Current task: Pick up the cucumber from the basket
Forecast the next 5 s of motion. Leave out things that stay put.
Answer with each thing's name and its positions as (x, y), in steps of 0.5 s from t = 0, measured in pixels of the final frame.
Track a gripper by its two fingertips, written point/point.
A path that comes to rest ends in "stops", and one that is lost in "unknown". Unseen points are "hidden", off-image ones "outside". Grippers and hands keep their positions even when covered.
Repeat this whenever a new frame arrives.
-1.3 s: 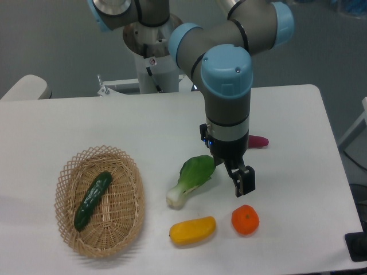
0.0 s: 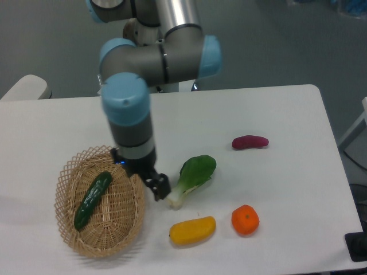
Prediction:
dark green cucumber: (92, 201) (92, 201) (92, 201) (92, 201) (92, 201) (92, 201) (92, 201) (92, 201) (90, 203) (101, 208) (152, 204)
gripper: (160, 198)/(135, 176) (123, 192)/(95, 178) (114, 198)/(87, 183) (110, 198)/(84, 183) (107, 199)/(82, 185) (104, 199)/(84, 188) (102, 198)/(86, 189) (100, 198)/(88, 191) (98, 200)/(87, 194) (105, 206)/(95, 199) (155, 210)/(144, 201)

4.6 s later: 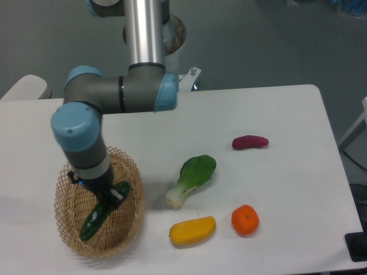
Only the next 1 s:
dark green cucumber: (104, 210) (166, 203) (207, 195)
gripper: (112, 208)/(101, 200) (172, 208)/(161, 199) (226, 193)/(217, 182)

